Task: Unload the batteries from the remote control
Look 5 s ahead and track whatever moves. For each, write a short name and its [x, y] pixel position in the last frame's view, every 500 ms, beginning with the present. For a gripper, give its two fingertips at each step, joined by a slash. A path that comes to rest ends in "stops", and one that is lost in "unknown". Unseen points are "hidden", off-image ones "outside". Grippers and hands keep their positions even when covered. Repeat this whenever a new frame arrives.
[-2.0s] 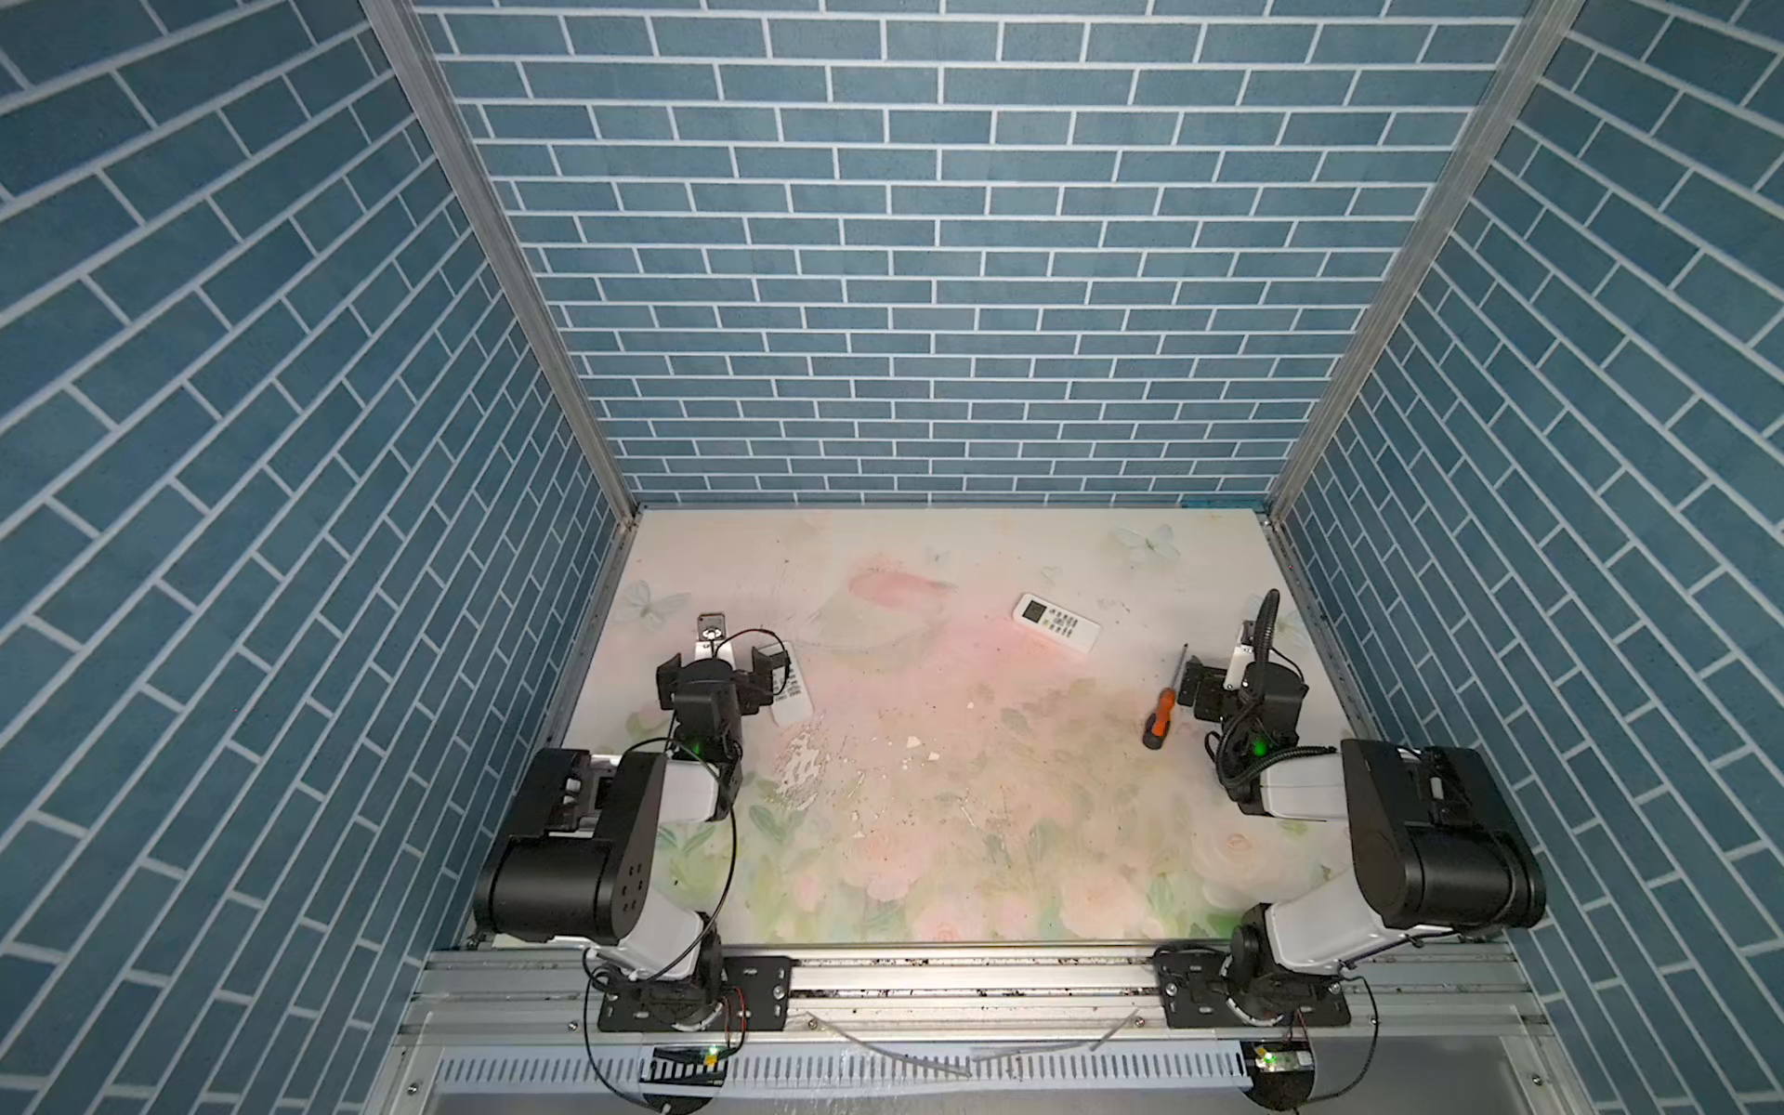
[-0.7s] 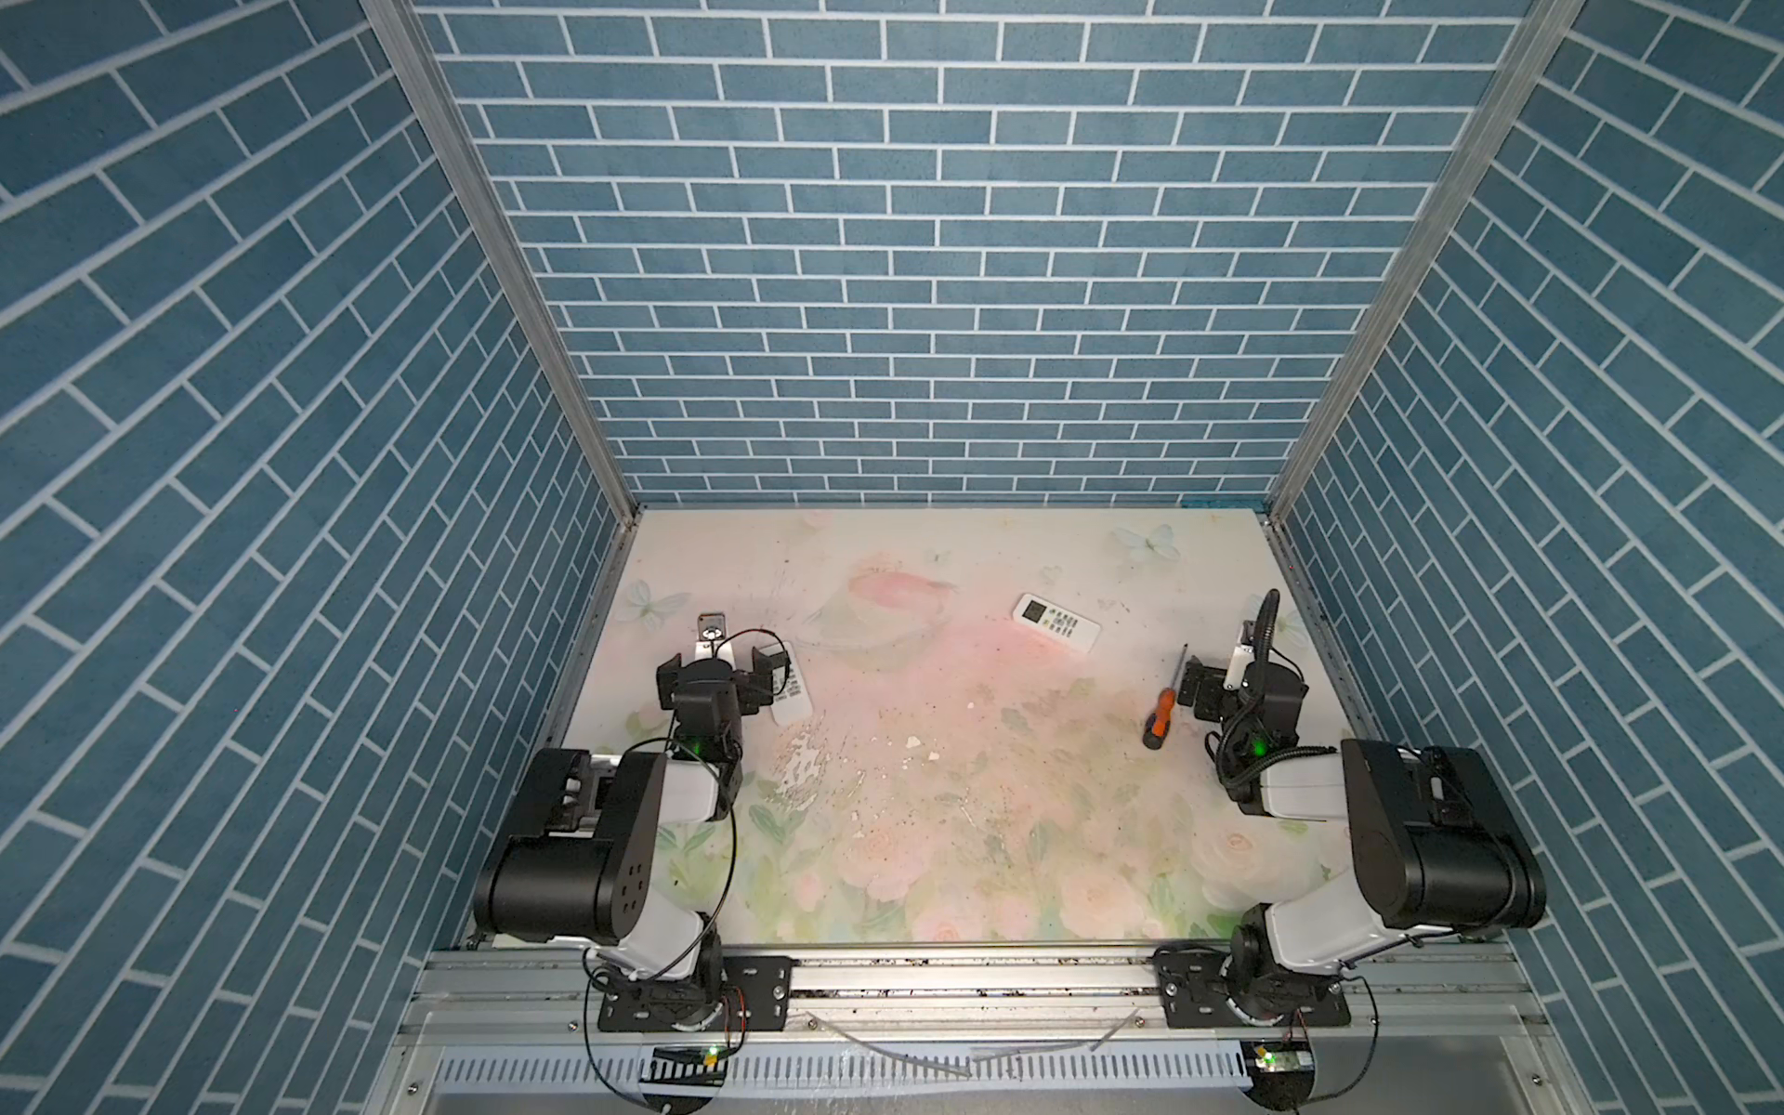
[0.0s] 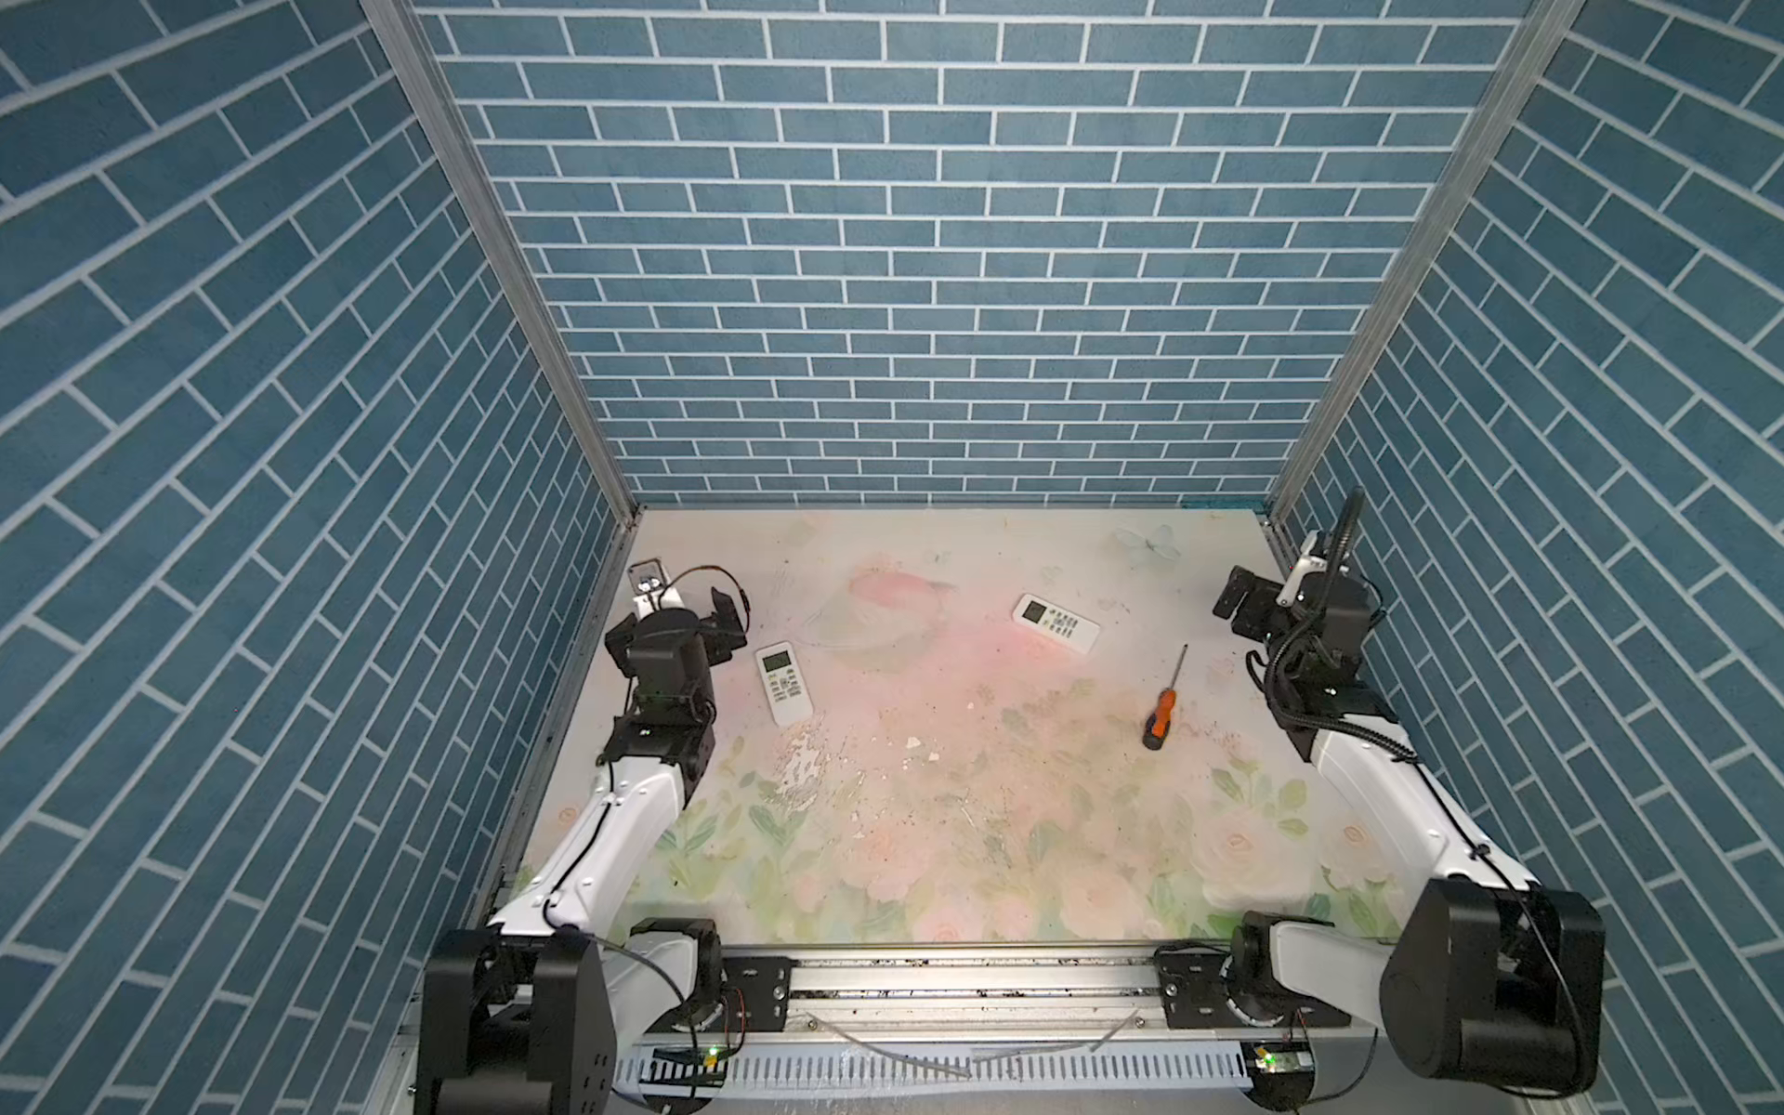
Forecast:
white remote control: [783, 683] [783, 683] [783, 683] [783, 683] [783, 683] [783, 683] [798, 677] [833, 661] [886, 608] [903, 597] [914, 591]
robot's left gripper: [638, 614]/[713, 591] [695, 660]/[762, 634] [742, 680]/[805, 657] [753, 685]/[807, 665] [758, 689]/[804, 673] [760, 691]/[797, 679] [779, 691]/[813, 675] [825, 662]/[851, 639] [878, 613]/[896, 585] [896, 601]/[912, 573] [905, 595]/[921, 567]
robot's right gripper: [1235, 569]/[1308, 594] [1134, 605]/[1203, 617] [1090, 618]/[1151, 621] [1085, 618]/[1144, 619] [1082, 619]/[1141, 620] [1079, 615]/[1137, 616] [1063, 619]/[1130, 619] [1017, 632]/[1049, 630] [950, 614]/[980, 611] [919, 611]/[947, 607] [919, 613]/[938, 610]

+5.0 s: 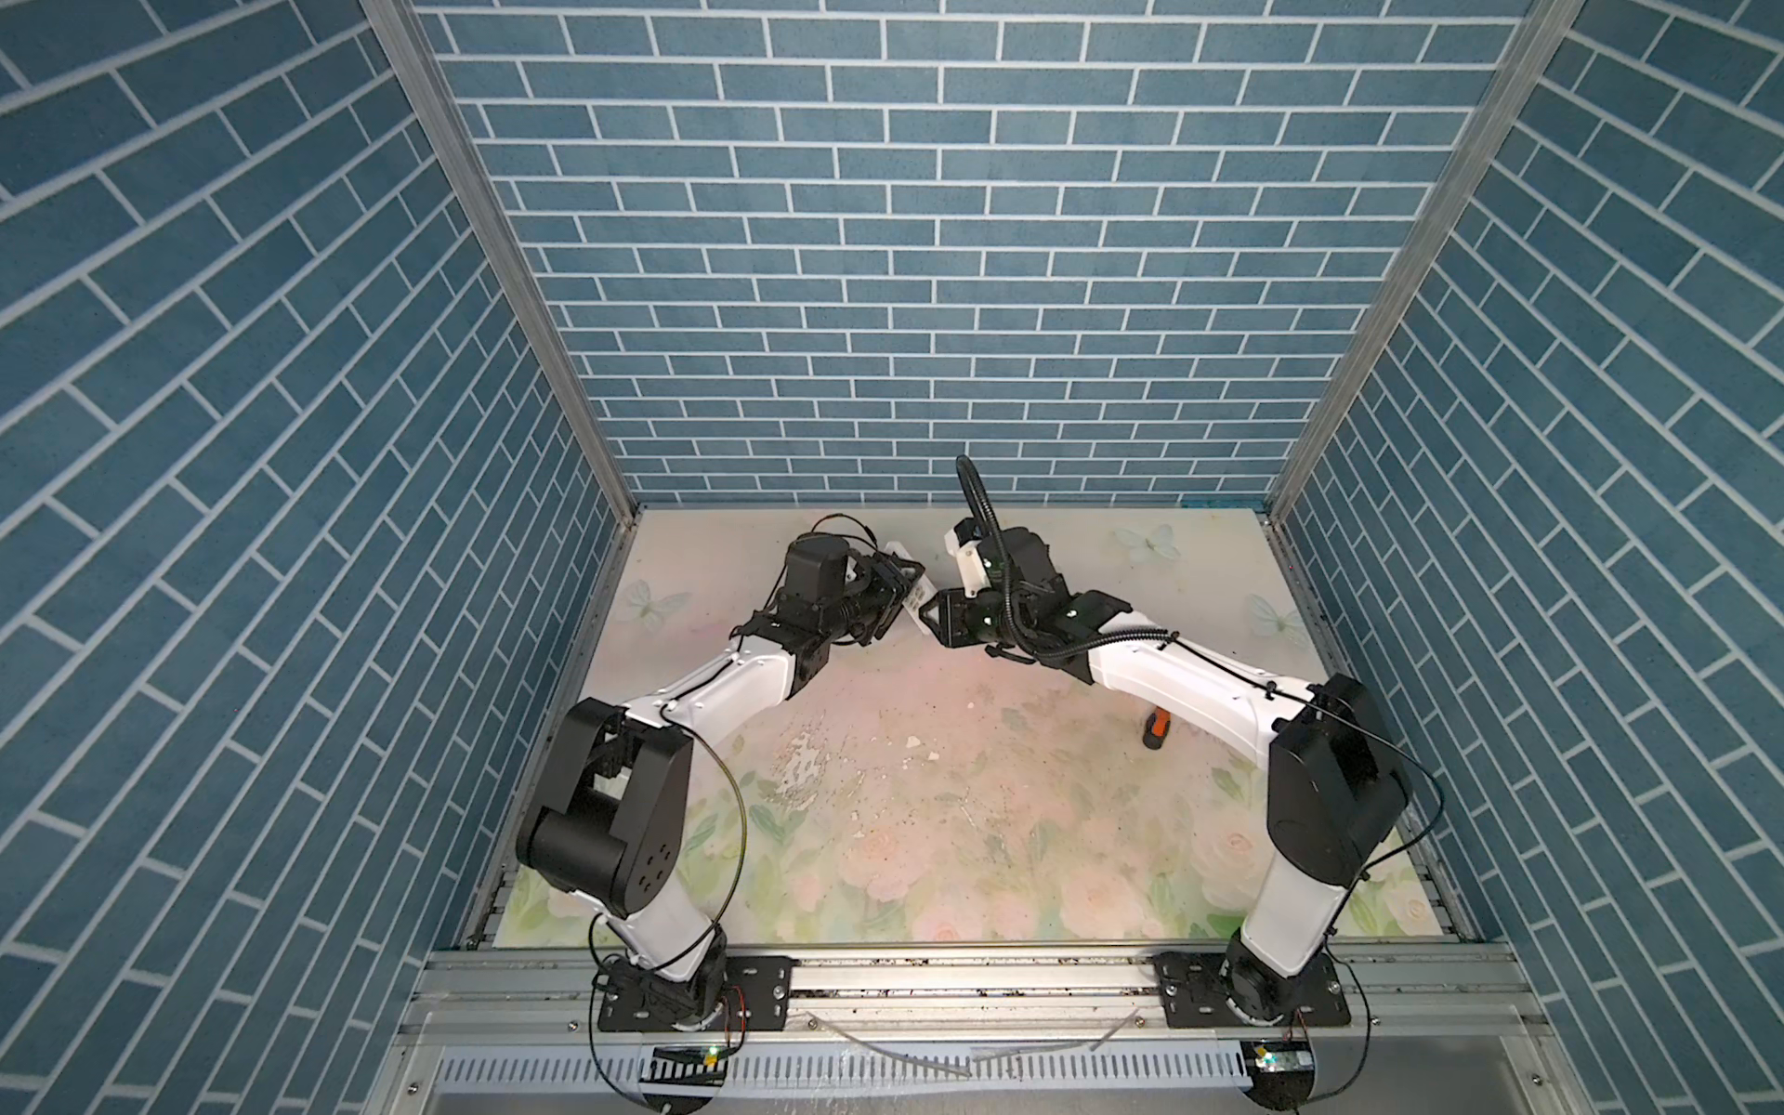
white remote control: [914, 591] [918, 588] [920, 589] [923, 591] [934, 605] [923, 610] [907, 620] [892, 630] stops
robot's left gripper: [905, 595]/[921, 567] [915, 597]/[931, 569] [915, 598]/[931, 570] [911, 602]/[933, 567] [846, 612]/[882, 561] [859, 621]/[886, 567] [866, 625]/[889, 572] [888, 634]/[907, 595] [895, 632]/[909, 603] [902, 625]/[913, 602] [904, 620]/[910, 608]
robot's right gripper: [919, 613]/[938, 610] [921, 612]/[934, 611] [924, 612]/[933, 611] [924, 613]/[933, 612] [944, 628]/[952, 624] [947, 633]/[955, 624] [948, 638]/[954, 627] [941, 650]/[946, 639] [937, 644]/[942, 634] stops

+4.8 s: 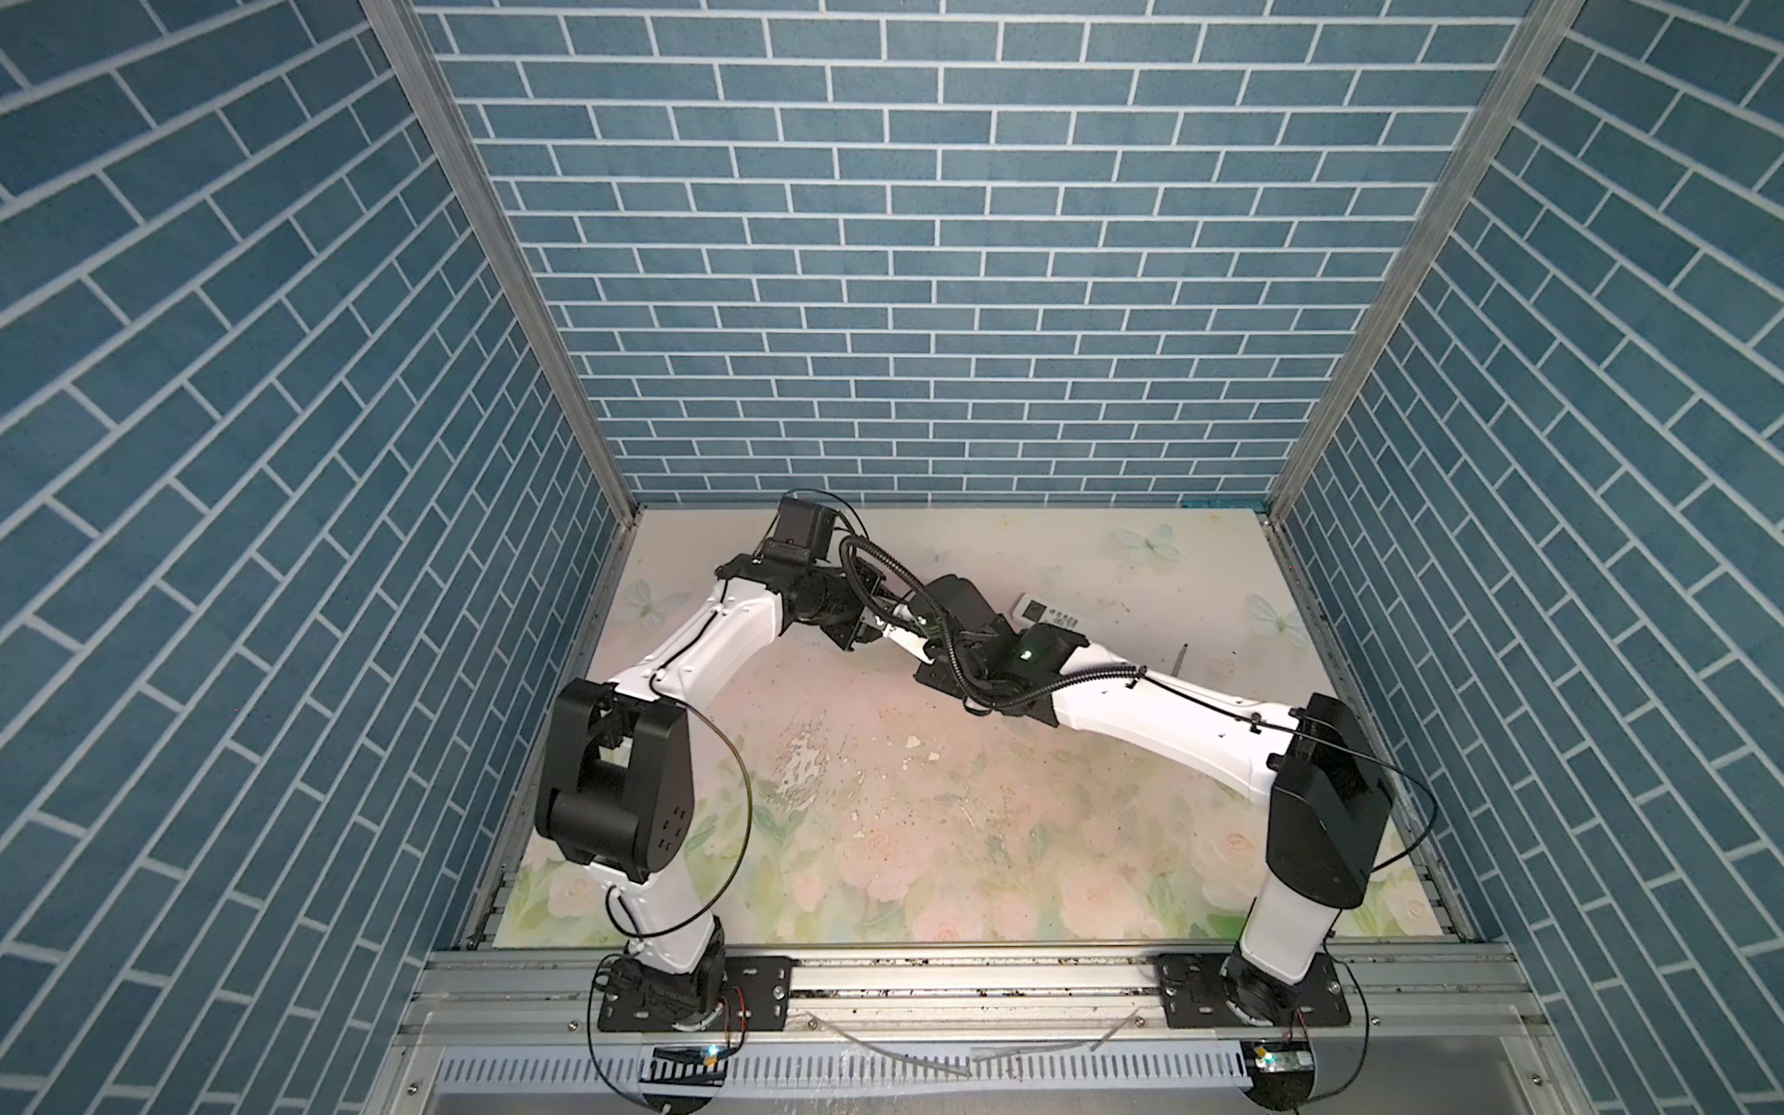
white remote control: [886, 624] [884, 624] [884, 623] [884, 617] [890, 604] [910, 588] [916, 562] [917, 546] stops
small white battery cover: hidden hidden hidden hidden hidden [945, 605] [947, 583] [948, 569] stops
robot's left gripper: [904, 620]/[911, 605] [905, 619]/[910, 608] [908, 615]/[912, 604] [909, 610]/[913, 599] [913, 595]/[917, 584] [911, 576]/[914, 566] [899, 553]/[902, 545] [909, 527]/[911, 521] stops
robot's right gripper: [928, 636]/[933, 625] [929, 635]/[934, 624] [925, 639]/[936, 615] [916, 644]/[938, 598] [909, 637]/[946, 576] [952, 597]/[1001, 558] [977, 566]/[1011, 573] [955, 552]/[977, 567] [949, 550]/[967, 565] stops

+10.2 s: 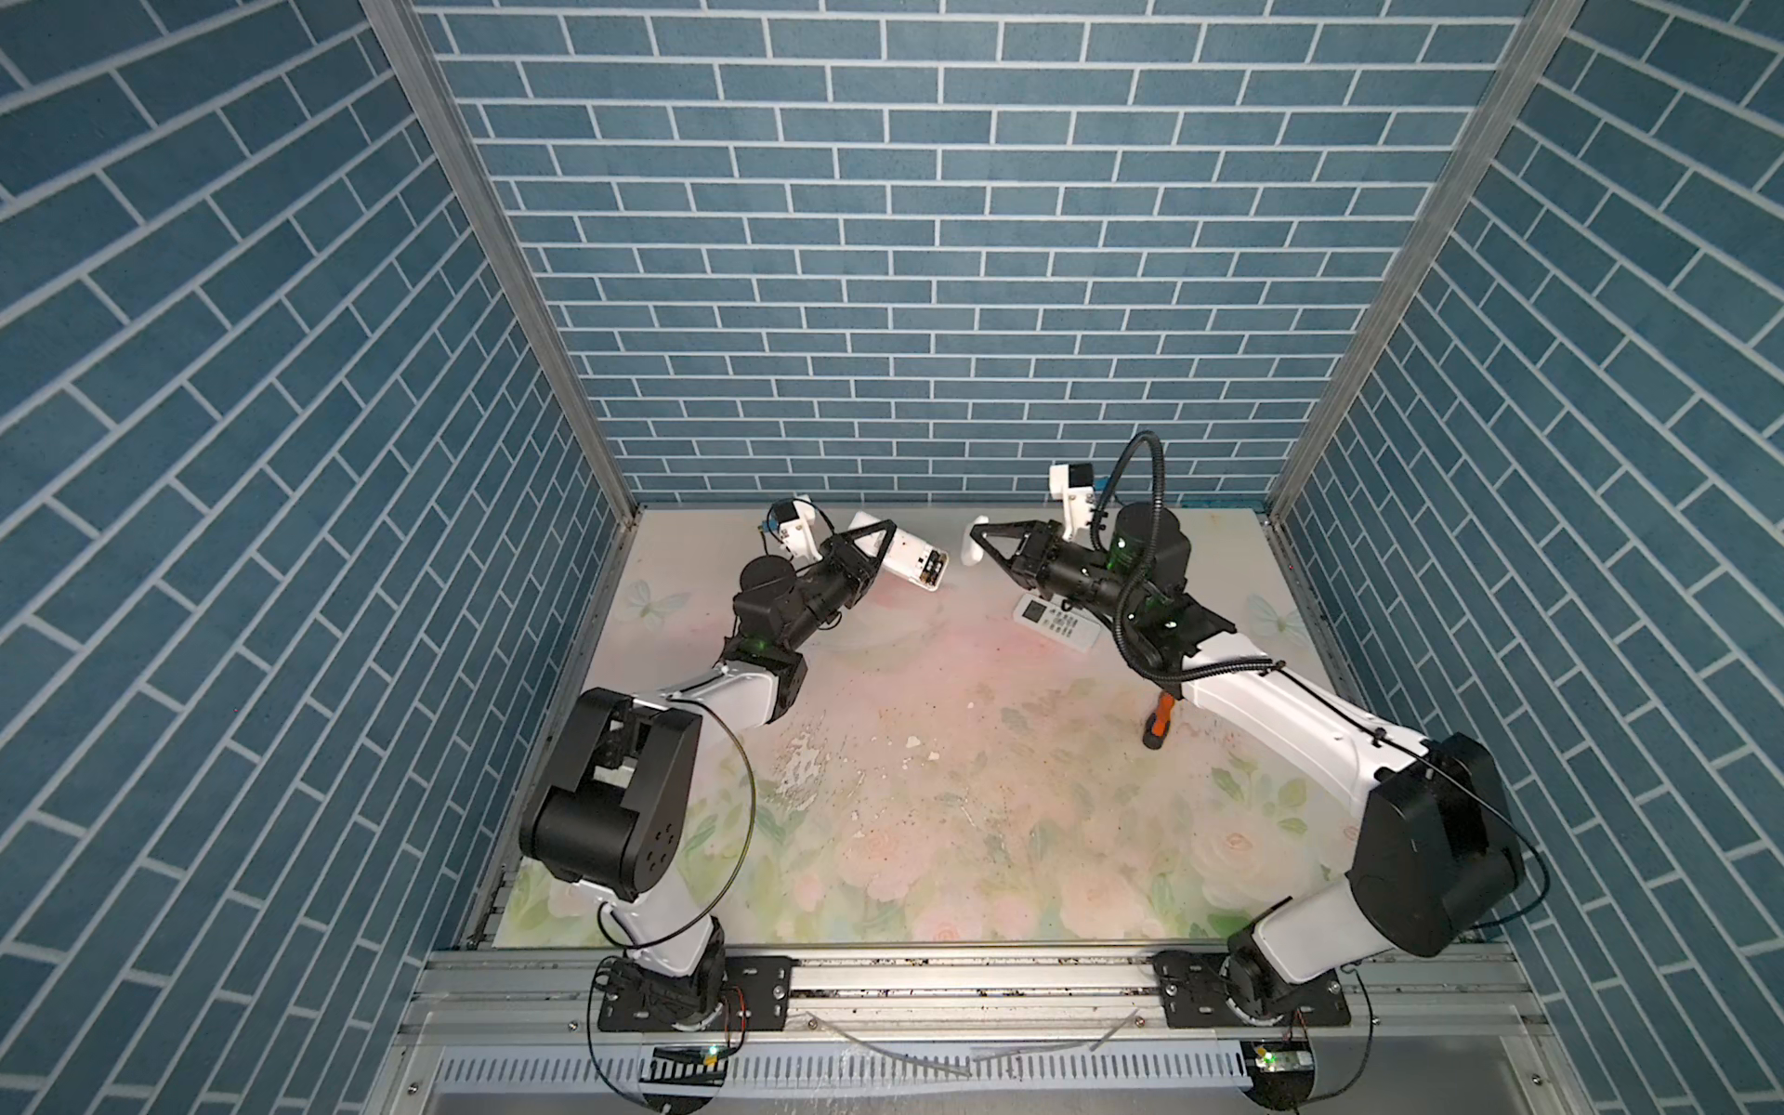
white remote control: [898, 552] [889, 610] [889, 663] [886, 663] [886, 666] [886, 666] [884, 686] [881, 707] [882, 715] stops
small white battery cover: [973, 546] [1115, 585] [1134, 644] hidden hidden [1149, 649] stops
robot's left gripper: [889, 529]/[891, 524] [883, 593]/[887, 587] [882, 644]/[886, 639] [880, 643]/[885, 638] [880, 646]/[885, 641] [880, 647]/[885, 642] [880, 677]/[886, 672] [871, 689]/[878, 684] [872, 694]/[878, 689] [868, 701]/[879, 694] [862, 715]/[879, 704]
robot's right gripper: [978, 529]/[979, 531] [1110, 575]/[1112, 577] [1140, 642]/[1143, 643] [1144, 638]/[1147, 639] [1138, 636]/[1149, 639] [1111, 616]/[1137, 620] [1037, 613]/[1065, 611] stops

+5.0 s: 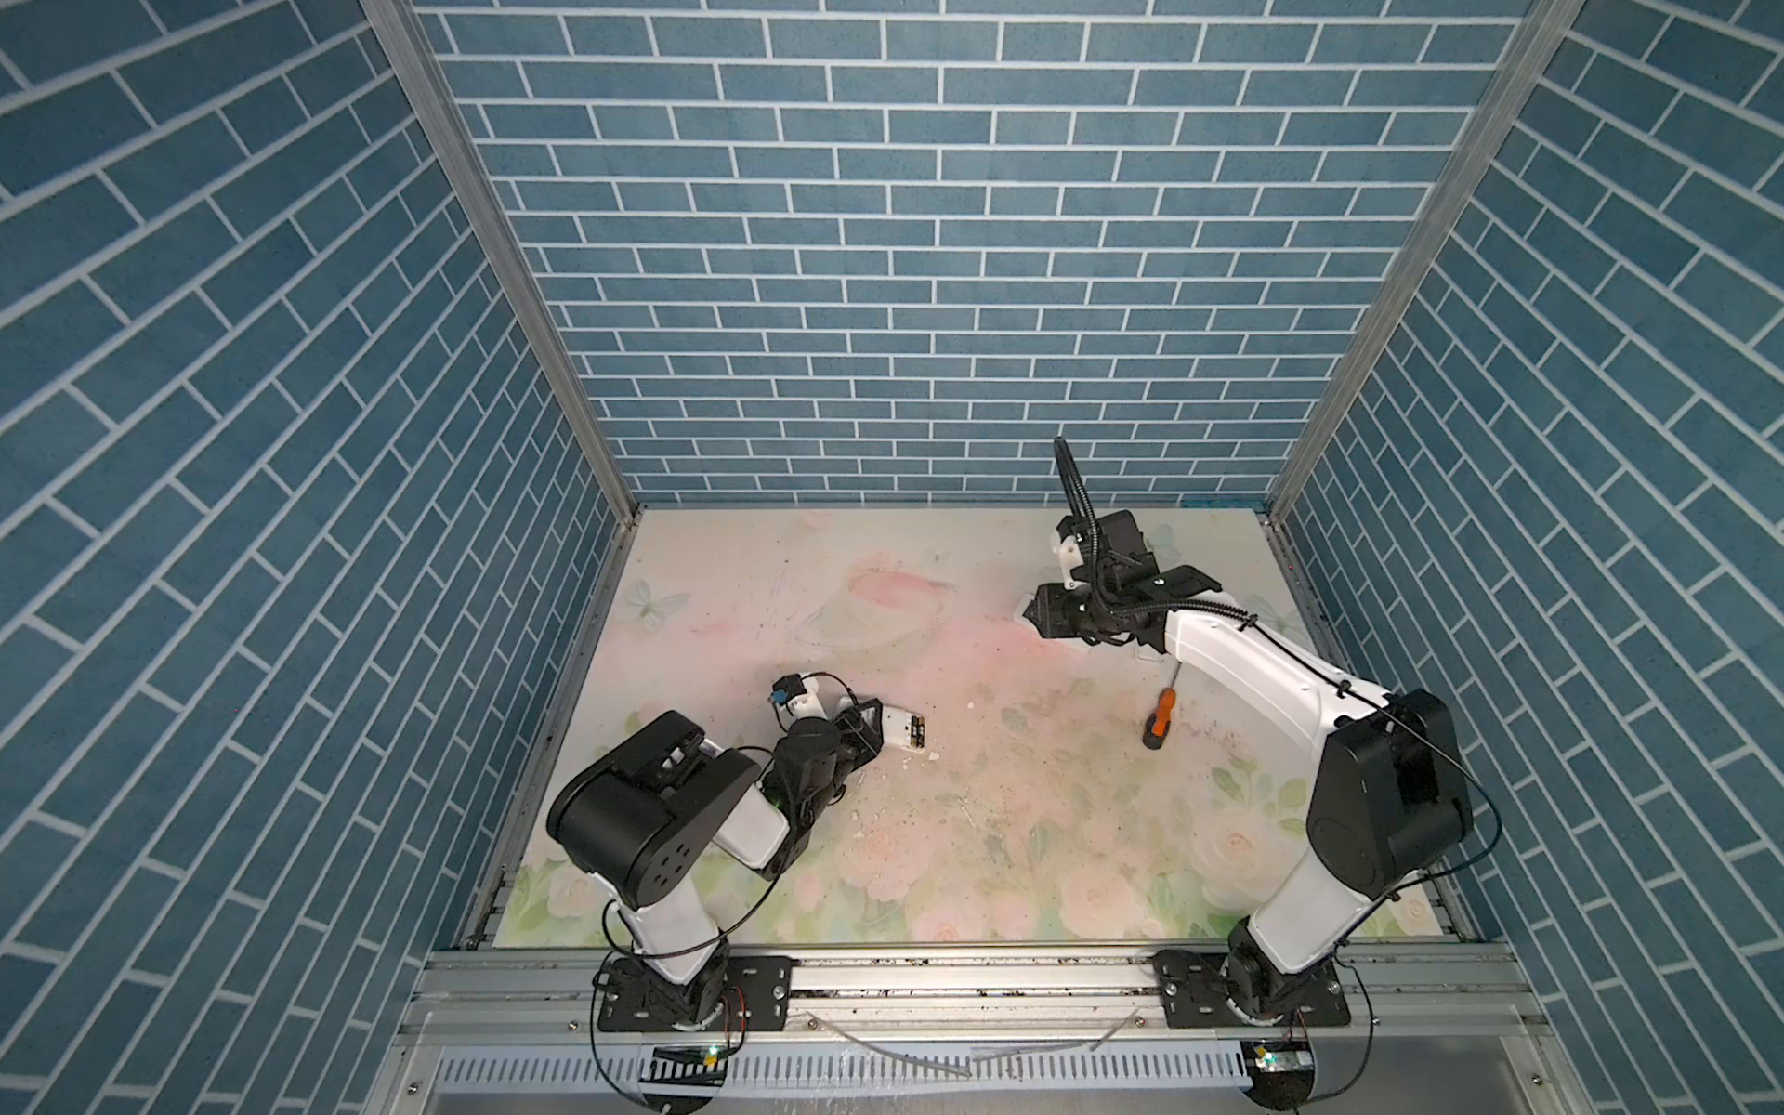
orange and black screwdriver: [1165, 700] [1165, 700] [1165, 700] [1165, 700] [1165, 700] [1165, 700] [1165, 700] [1165, 700] [1135, 663] [1097, 618] [1034, 608]
robot's left gripper: [862, 715]/[879, 704] [857, 727]/[878, 713] [848, 733]/[877, 716] [846, 733]/[880, 715] [840, 739]/[877, 720] [833, 711]/[876, 692] [837, 687]/[881, 669] [835, 682]/[879, 664] [848, 655]/[892, 637] [913, 615]/[950, 603] [971, 593]/[1002, 583]
robot's right gripper: [1028, 614]/[1056, 613] [1029, 615]/[1056, 614] [1027, 614]/[1054, 614] [1028, 619]/[1056, 618] [1053, 629]/[1084, 631] [1136, 691]/[1173, 703] [1140, 716]/[1180, 730] [1138, 725]/[1167, 736] [1163, 725]/[1183, 734] [1144, 673]/[1166, 676] [1023, 666]/[1040, 663]

